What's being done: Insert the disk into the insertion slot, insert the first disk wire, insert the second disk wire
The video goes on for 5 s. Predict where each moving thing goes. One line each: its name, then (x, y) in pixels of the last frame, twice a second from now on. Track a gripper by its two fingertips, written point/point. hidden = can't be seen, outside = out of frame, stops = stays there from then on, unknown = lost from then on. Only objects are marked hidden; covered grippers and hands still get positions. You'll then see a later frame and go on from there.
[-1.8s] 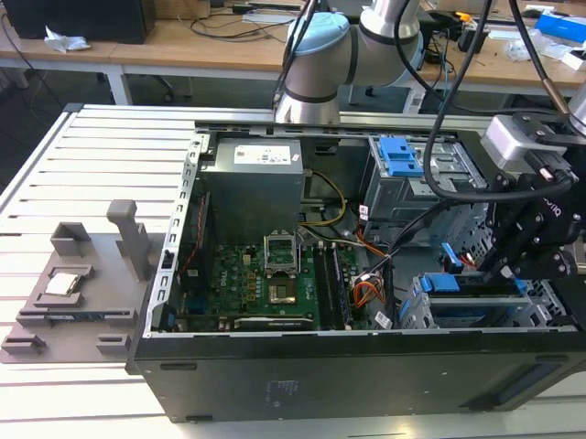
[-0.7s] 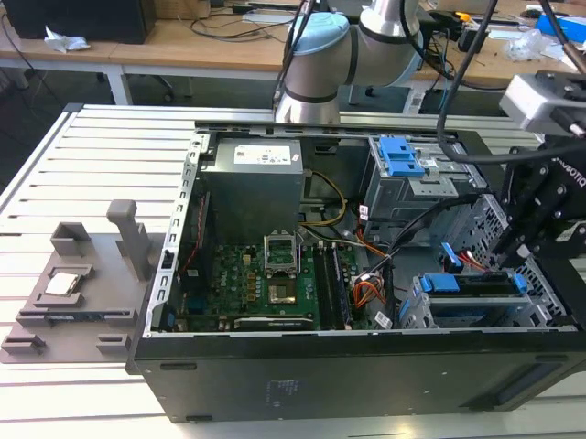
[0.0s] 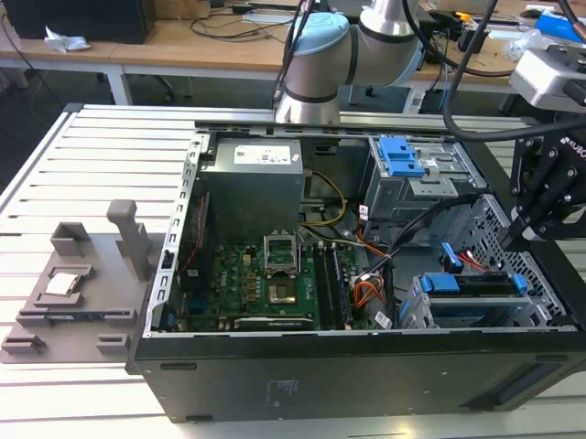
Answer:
gripper: (513, 244)/(514, 244) (513, 243)/(514, 244) (513, 243)/(514, 244) (507, 243)/(507, 244) (496, 244)/(496, 244) (483, 244)/(483, 244) (470, 240)/(470, 241) (460, 225)/(460, 225) (459, 224)/(460, 226) (455, 216)/(465, 235) (453, 224)/(462, 242)

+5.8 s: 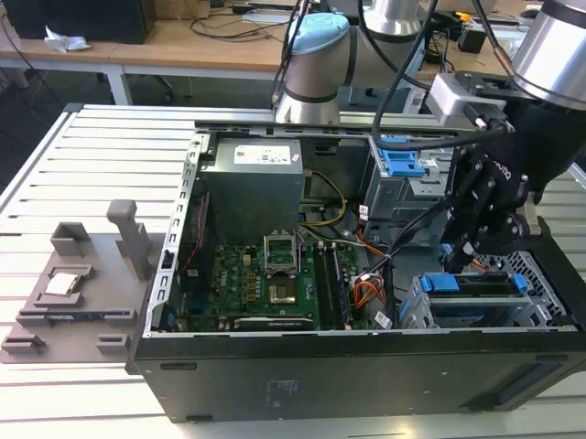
blue SATA cable with black connector: (451, 259) (450, 259) (449, 260) (449, 261) (448, 260) (448, 260) (447, 260) (450, 260) (456, 261) (461, 264) (463, 266)
gripper: (451, 241)/(460, 260) (449, 247)/(458, 265) (450, 249)/(459, 267) (451, 251)/(460, 269) (451, 251)/(460, 269) (455, 260)/(455, 260) (456, 260)/(456, 260) (469, 255)/(469, 255) (474, 258)/(474, 259) (478, 268)/(479, 268) (482, 269)/(482, 269)

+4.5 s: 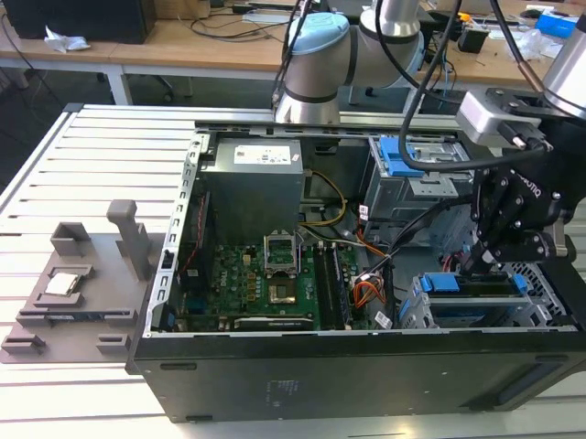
gripper: (478, 268)/(479, 268) (482, 269)/(482, 269) (482, 273)/(482, 273) (481, 274)/(481, 274) (481, 269)/(485, 275) (484, 266)/(487, 272) (481, 260)/(491, 278) (472, 252)/(486, 277) (461, 256)/(475, 280) (460, 260)/(474, 284) (464, 269)/(480, 292)

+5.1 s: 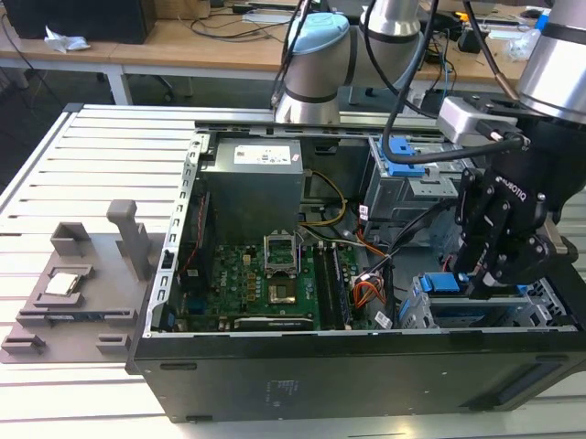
blue SATA cable with black connector: (461, 273) (459, 271) (455, 268) (453, 267) (451, 267) (451, 267) (446, 264) (445, 264) (445, 264) (449, 264) (453, 264)
gripper: (465, 270)/(481, 293) (463, 264)/(478, 287) (458, 257)/(472, 280) (453, 256)/(466, 279) (451, 257)/(463, 279) (451, 257)/(463, 279) (454, 264)/(459, 273) (455, 267)/(457, 270) (456, 266)/(457, 269) (462, 258)/(464, 261) (466, 268)/(468, 272)

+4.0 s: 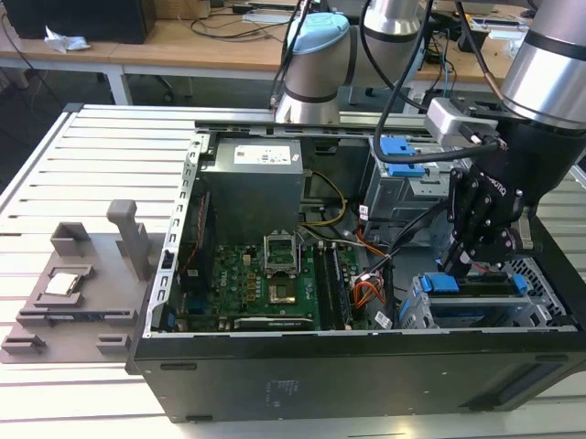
blue SATA cable with black connector: (445, 264) (449, 264) (453, 264) (457, 264) (461, 263) (465, 262) stops
gripper: (456, 266)/(457, 269) (462, 258)/(464, 261) (466, 268)/(468, 272) (469, 262)/(471, 265) (475, 267)/(477, 271) (482, 268)/(483, 272) (482, 268)/(484, 272) (481, 271)/(483, 275) (480, 268)/(484, 278) (487, 258)/(492, 269) (485, 262)/(487, 264)

